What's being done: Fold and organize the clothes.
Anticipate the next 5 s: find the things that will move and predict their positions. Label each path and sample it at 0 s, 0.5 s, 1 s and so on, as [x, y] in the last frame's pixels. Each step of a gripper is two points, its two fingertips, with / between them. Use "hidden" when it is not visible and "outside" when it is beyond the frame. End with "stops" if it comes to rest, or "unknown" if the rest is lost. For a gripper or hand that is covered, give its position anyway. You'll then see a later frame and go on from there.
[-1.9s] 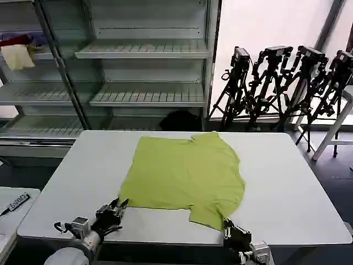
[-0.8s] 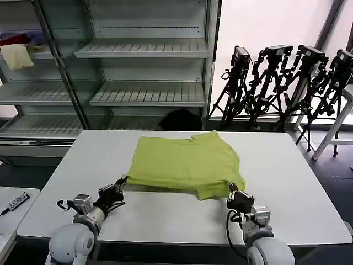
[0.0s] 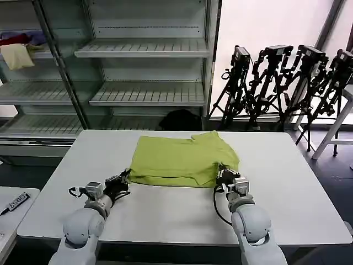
green T-shirt: [186, 161] [186, 160] [186, 160] [187, 160] [187, 161] [187, 163] [183, 166] [179, 170] [169, 179] [160, 187] [158, 189]
robot's left gripper: [130, 169]/[130, 169] [122, 166]/[140, 168] [120, 165]/[138, 167] [121, 172]/[139, 174] [124, 173]/[136, 175] [132, 177]/[132, 177] [132, 178]/[132, 178] [117, 184]/[117, 184] [94, 203]/[94, 203] [75, 207]/[98, 209] [71, 183]/[94, 185]
robot's right gripper: [219, 157]/[219, 157] [214, 153]/[232, 149] [225, 160]/[243, 157] [234, 176]/[249, 174] [240, 179]/[240, 179] [240, 180]/[240, 180] [239, 182]/[239, 182] [231, 190]/[231, 190] [220, 202]/[220, 202] [207, 204]/[227, 199] [202, 176]/[222, 172]

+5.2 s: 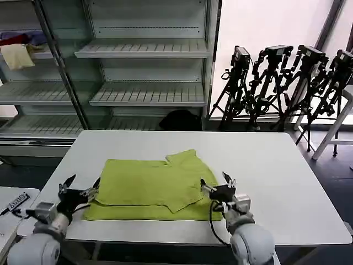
green T-shirt: [158, 189] [158, 189] [158, 189] [158, 189] [155, 187] [153, 186] [151, 185] [150, 191] [151, 197] stops
robot's left gripper: [81, 170]/[102, 173] [99, 154]/[117, 158] [100, 154]/[116, 158] [102, 157]/[114, 160] [109, 160]/[109, 161] [111, 160]/[111, 160] [104, 156]/[104, 156] [102, 166]/[102, 166] [99, 179]/[99, 179] [91, 184]/[108, 189] [88, 179]/[106, 183]
robot's right gripper: [196, 163]/[214, 160] [188, 149]/[204, 146] [185, 149]/[201, 147] [187, 151]/[199, 149] [192, 152]/[192, 152] [191, 152]/[191, 152] [186, 151]/[186, 151] [196, 167]/[196, 167] [197, 176]/[197, 176] [190, 182]/[208, 177] [196, 184]/[214, 178]

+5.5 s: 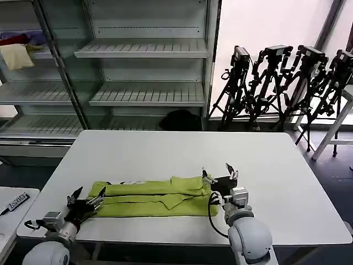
green T-shirt: [153, 198] [153, 198] [153, 198] [128, 194] [109, 191] [120, 192] [130, 193] [131, 194] stops
robot's left gripper: [85, 186]/[105, 186] [94, 193]/[95, 193] [100, 192]/[100, 192] [76, 176]/[76, 176] [53, 161]/[53, 161] [129, 171]/[129, 171] [152, 176]/[154, 177] [150, 180]/[168, 189] [155, 185]/[173, 192] [154, 177]/[173, 182] [93, 178]/[112, 179]
robot's right gripper: [205, 159]/[225, 155] [209, 153]/[230, 150] [211, 151]/[233, 149] [221, 153]/[242, 150] [228, 164]/[248, 162] [235, 170]/[254, 168] [234, 173]/[254, 170] [234, 173]/[253, 170] [234, 172]/[253, 170] [233, 171]/[253, 169] [223, 166]/[242, 163]

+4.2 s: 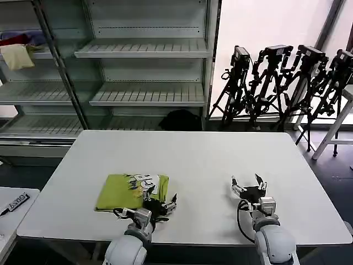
green T-shirt: [132, 195] [132, 195] [132, 195] [133, 195] [133, 195] [128, 194] [121, 194] [101, 189] [52, 174] [82, 181] [112, 181]
robot's left gripper: [158, 185]/[177, 192] [128, 170]/[148, 173] [85, 181]/[105, 181] [92, 185]/[110, 182] [108, 186]/[108, 186] [107, 185]/[107, 185] [107, 184]/[107, 184] [77, 177]/[77, 177] [33, 140]/[33, 140] [108, 171]/[108, 171] [147, 171]/[147, 171]
robot's right gripper: [234, 173]/[253, 170] [230, 169]/[249, 166] [223, 167]/[242, 163] [224, 169]/[243, 165] [224, 169]/[243, 165] [224, 169]/[243, 166] [226, 170]/[245, 167] [227, 170]/[246, 167] [227, 170]/[247, 168] [234, 174]/[254, 172] [227, 171]/[246, 168]

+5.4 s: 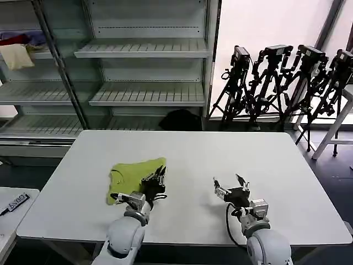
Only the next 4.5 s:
green T-shirt: [137, 181] [139, 181] [140, 182] [140, 182] [144, 182] [162, 182] [177, 182] stops
robot's left gripper: [155, 163]/[174, 169] [151, 159]/[170, 164] [108, 154]/[128, 156] [84, 162]/[106, 162] [82, 165]/[103, 164] [83, 169]/[104, 168] [88, 171]/[109, 170] [95, 175]/[115, 175] [101, 181]/[120, 181] [96, 175]/[116, 175]
robot's right gripper: [214, 174]/[233, 171] [188, 177]/[206, 174] [165, 176]/[182, 176] [166, 177]/[166, 177] [168, 177]/[168, 177] [190, 175]/[190, 175] [202, 175]/[220, 176] [233, 173]/[252, 170] [246, 178]/[267, 174] [245, 183]/[266, 178]

